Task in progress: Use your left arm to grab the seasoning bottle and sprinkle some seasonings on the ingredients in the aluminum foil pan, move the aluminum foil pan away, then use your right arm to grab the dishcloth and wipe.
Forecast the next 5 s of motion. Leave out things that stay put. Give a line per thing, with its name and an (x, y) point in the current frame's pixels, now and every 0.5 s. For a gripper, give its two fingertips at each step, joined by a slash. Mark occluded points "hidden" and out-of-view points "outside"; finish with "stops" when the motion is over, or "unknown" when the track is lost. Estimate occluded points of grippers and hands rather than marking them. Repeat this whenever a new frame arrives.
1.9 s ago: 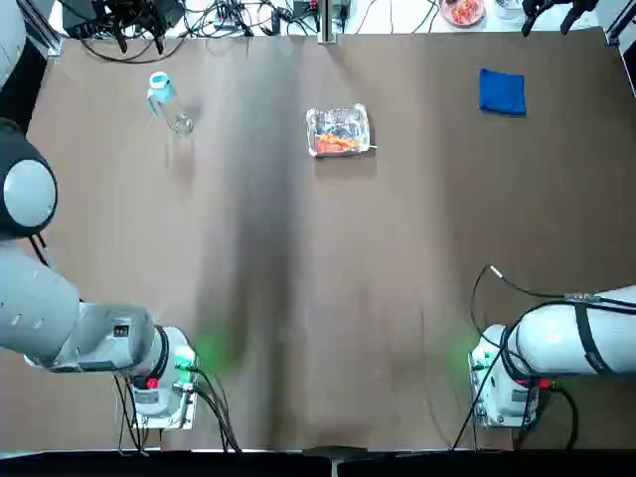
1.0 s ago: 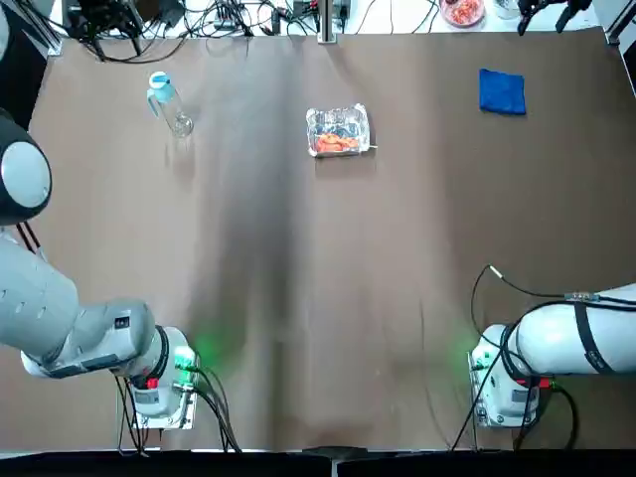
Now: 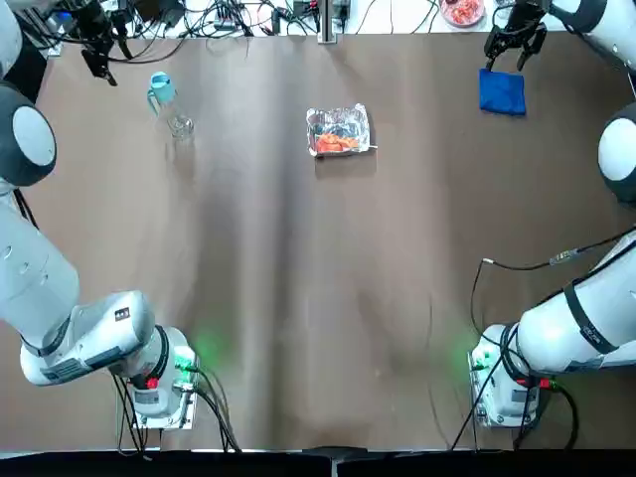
left gripper: (114, 85)/(130, 59) (133, 94)/(138, 67) (142, 99)/(146, 73) (150, 106)/(152, 79) (153, 109)/(153, 83) (155, 111)/(154, 87) (155, 110)/(155, 95) stops
right gripper: (488, 71)/(519, 71) (485, 79)/(515, 79) (483, 89)/(513, 89) (481, 99)/(510, 98) (482, 100)/(510, 99) (486, 94)/(515, 94) (501, 65)/(534, 64) (509, 54)/(541, 52) (514, 53)/(547, 49) stops

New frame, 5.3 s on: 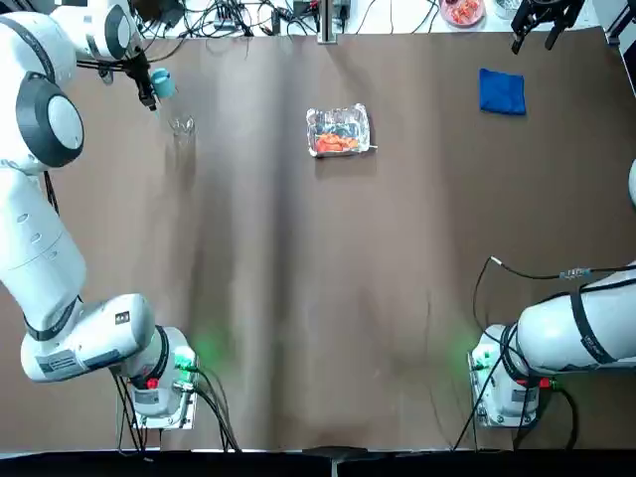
clear seasoning bottle with blue cap: (171, 101) (173, 96) (184, 69) (216, 73) (247, 78) (261, 85) (271, 83) (286, 93) (289, 93) (292, 93) (296, 93)
left gripper: (154, 109)/(154, 98) (155, 105)/(156, 94) (164, 79)/(164, 68) (196, 80)/(199, 69) (227, 82)/(231, 72) (242, 86)/(250, 79) (253, 83)/(261, 78) (273, 93)/(280, 90) (277, 97)/(284, 94) (282, 101)/(289, 97) (287, 105)/(294, 100)

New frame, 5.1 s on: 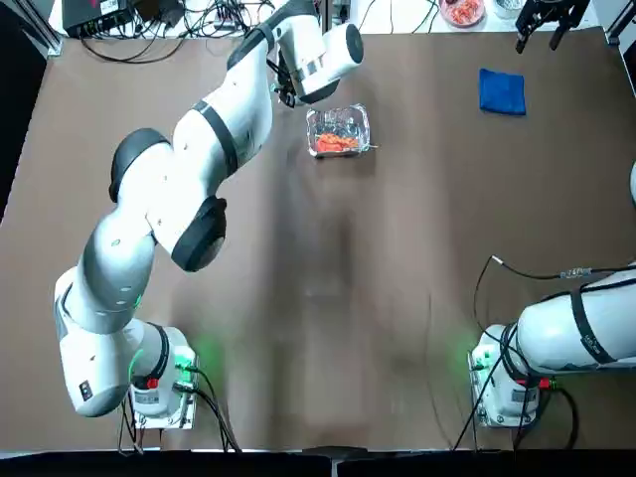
clear seasoning bottle with blue cap: (296, 93) (300, 93) (303, 93) (303, 93) (300, 92) (289, 75) (255, 41) (239, 60) (223, 80) (209, 99) (209, 113)
left gripper: (288, 105)/(294, 100) (292, 107)/(297, 102) (295, 109)/(299, 103) (296, 109)/(300, 103) (289, 101)/(294, 96) (269, 75)/(276, 69) (236, 50)/(237, 39) (220, 69)/(221, 58) (204, 87)/(205, 76) (191, 105)/(192, 94) (189, 114)/(190, 102)

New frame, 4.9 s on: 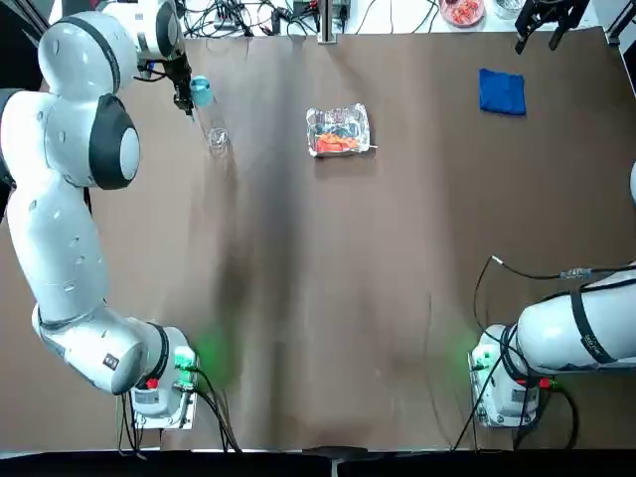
aluminum foil pan with food: (338, 131) (338, 131) (338, 131) (338, 131) (338, 131) (338, 131) (338, 131) (337, 131) (337, 130) (339, 141) (342, 153)
left gripper: (190, 114)/(191, 103) (184, 110)/(188, 93) (179, 106)/(184, 83) (181, 102)/(188, 74) (211, 95)/(221, 69) (253, 123)/(265, 96) (272, 134)/(288, 111) (286, 142)/(305, 123) (300, 149)/(322, 136) (306, 158)/(323, 149) (311, 168)/(322, 162)
right gripper: (520, 54)/(553, 51) (515, 48)/(549, 45) (511, 42)/(545, 39) (507, 37)/(543, 34) (508, 36)/(543, 33) (508, 36)/(543, 33) (503, 44)/(537, 41) (497, 54)/(529, 51) (492, 64)/(522, 61) (490, 72)/(519, 70) (488, 79)/(517, 78)

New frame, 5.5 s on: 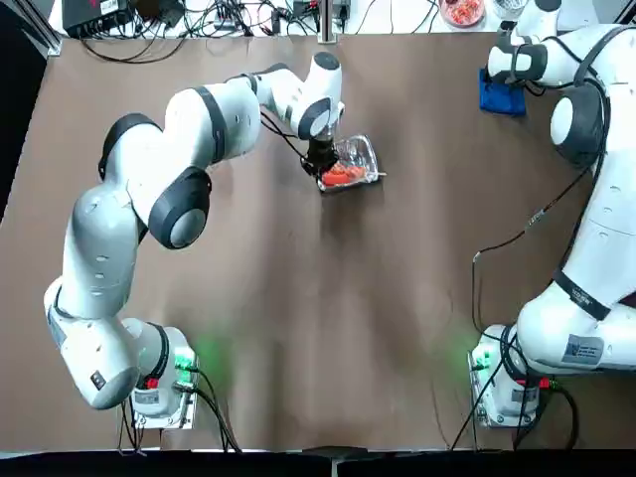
aluminum foil pan with food: (345, 164) (356, 198) (348, 217) stops
blue dishcloth: (502, 92) (502, 92) (503, 92) (504, 92) (470, 95) (427, 100) (387, 125) (372, 144) (356, 160) (348, 159) (341, 155)
left gripper: (315, 177)/(321, 174) (325, 205)/(331, 203) (314, 222)/(326, 219) (304, 212)/(332, 210) (270, 154)/(299, 151) (229, 105)/(258, 102) (185, 78)/(218, 79) (155, 52)/(190, 52) (140, 40)/(177, 40) (136, 40)/(173, 40) (134, 41)/(171, 41)
right gripper: (487, 85)/(515, 85) (487, 93)/(513, 93) (495, 94)/(507, 94) (500, 92)/(505, 92) (468, 86)/(473, 87) (427, 82)/(432, 83) (385, 110)/(390, 111) (368, 132)/(373, 133) (351, 151)/(356, 152) (343, 151)/(348, 152) (337, 148)/(342, 149)

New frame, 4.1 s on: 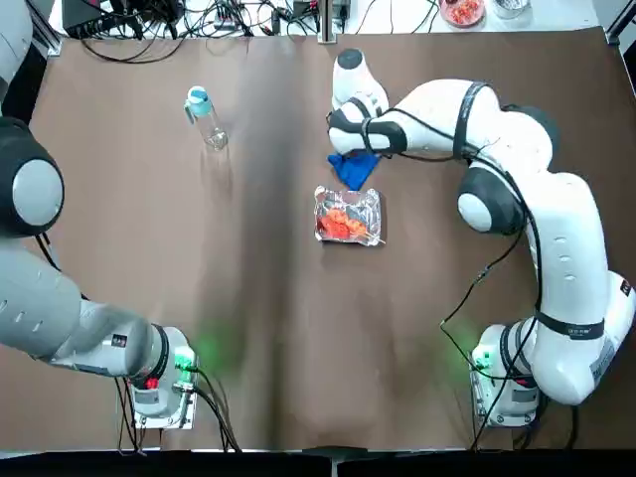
blue dishcloth: (354, 162) (347, 158) (345, 152) (372, 133) (333, 162) (353, 151) (374, 140) (422, 112) (469, 86) (507, 71) (481, 99)
right gripper: (349, 153)/(354, 154) (342, 150)/(347, 151) (341, 145)/(346, 146) (367, 124)/(372, 125) (330, 153)/(335, 154) (348, 141)/(353, 142) (367, 129)/(372, 130) (419, 95)/(424, 97) (467, 68)/(472, 70) (501, 57)/(506, 59) (476, 89)/(481, 90)

